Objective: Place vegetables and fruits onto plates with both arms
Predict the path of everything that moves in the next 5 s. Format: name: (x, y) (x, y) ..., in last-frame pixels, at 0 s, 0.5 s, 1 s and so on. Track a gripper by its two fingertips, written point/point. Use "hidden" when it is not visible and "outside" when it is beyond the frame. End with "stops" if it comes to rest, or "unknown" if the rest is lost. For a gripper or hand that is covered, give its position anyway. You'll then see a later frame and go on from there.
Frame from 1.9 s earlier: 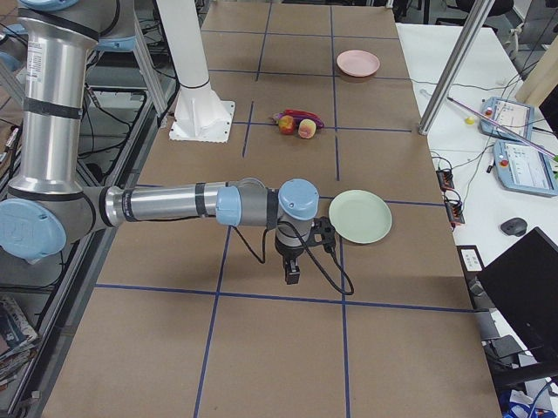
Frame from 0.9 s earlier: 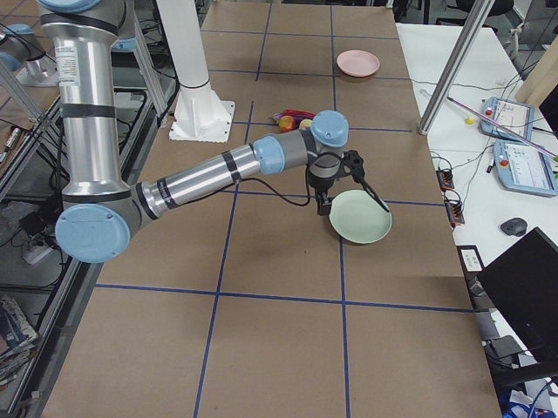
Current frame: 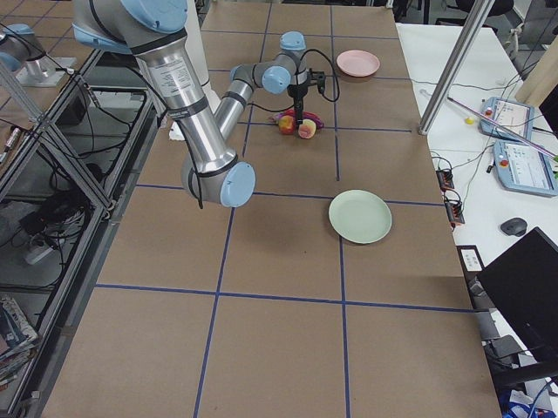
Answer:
red-yellow pomegranate: (287, 125) (287, 125) (287, 125) (287, 125) (287, 123) (298, 126) (325, 147) (349, 169) (353, 207) (350, 226) (350, 226)
robot's right gripper: (301, 108)/(301, 124) (294, 106)/(294, 120) (291, 116)/(290, 129) (288, 117)/(287, 130) (286, 119)/(285, 131) (292, 108)/(292, 119) (319, 119)/(321, 131) (349, 160)/(354, 174) (355, 204)/(362, 219) (353, 203)/(362, 223) (354, 167)/(361, 186)

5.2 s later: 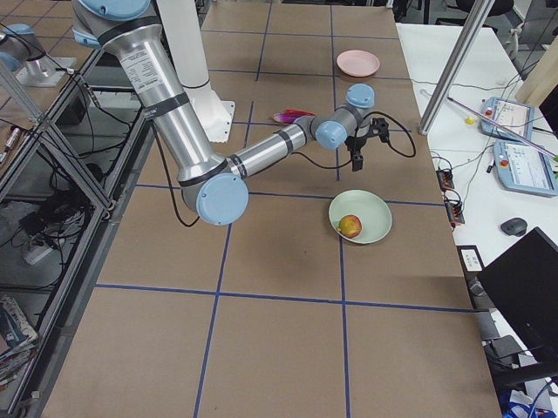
yellow-pink peach: hidden hidden (307, 129) (307, 129) (307, 129) (308, 128) (311, 127) (320, 137) (340, 165) (351, 185) (347, 193)
robot's right gripper: (349, 151)/(354, 170) (325, 116)/(325, 132) (308, 111)/(308, 125) (303, 119)/(302, 131) (304, 116)/(303, 129) (305, 119)/(305, 131) (306, 119)/(306, 130) (319, 121)/(319, 131) (345, 152)/(349, 162) (348, 183)/(353, 194) (347, 184)/(354, 200)

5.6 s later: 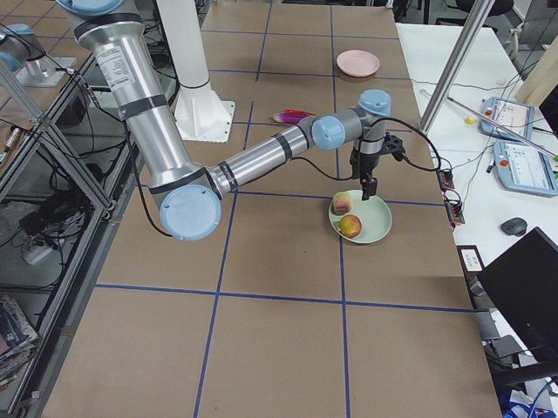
purple eggplant: (299, 120) (299, 120) (299, 120) (299, 120) (299, 120) (300, 119) (305, 113) (311, 107) (322, 95) (350, 66) (357, 60)
robot's left gripper: outside outside outside/(318, 2) (315, 37)/(310, 44) (301, 82)/(299, 92) (301, 106)/(301, 118) (300, 115)/(299, 126) (301, 117)/(300, 123) (322, 92)/(323, 96) (353, 60)/(353, 64) (360, 57)/(360, 61)
robot's right gripper: (354, 181)/(364, 201) (328, 226)/(337, 252) (296, 257)/(299, 288) stops

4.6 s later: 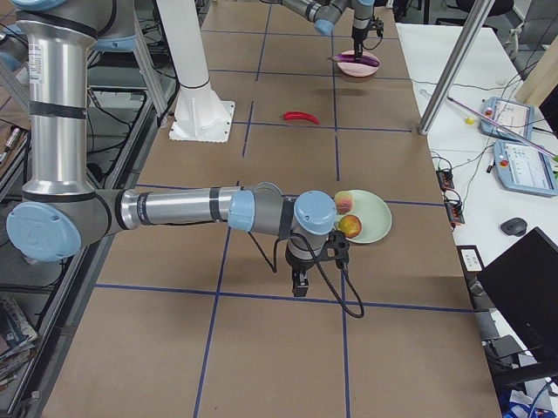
red chili pepper: (301, 116) (301, 116) (301, 116) (301, 116) (301, 116) (308, 107) (320, 93) (330, 80) (339, 75) (348, 70) (352, 67)
robot's left gripper: (355, 57)/(356, 61) (360, 56)/(360, 61) (356, 54)/(358, 64) (330, 82)/(332, 92) (305, 104)/(306, 115) (299, 112)/(299, 118) (301, 106)/(301, 108) (330, 77)/(331, 79) (351, 58)/(351, 61) (352, 53)/(353, 59) (349, 20)/(347, 28)

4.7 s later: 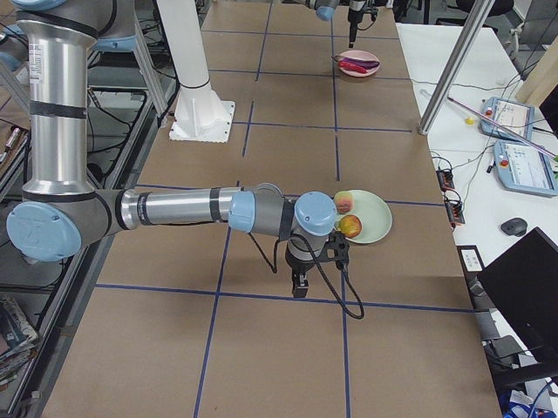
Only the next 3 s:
robot's left gripper: (351, 39)/(351, 47) (341, 3)/(339, 11) outside outside stops

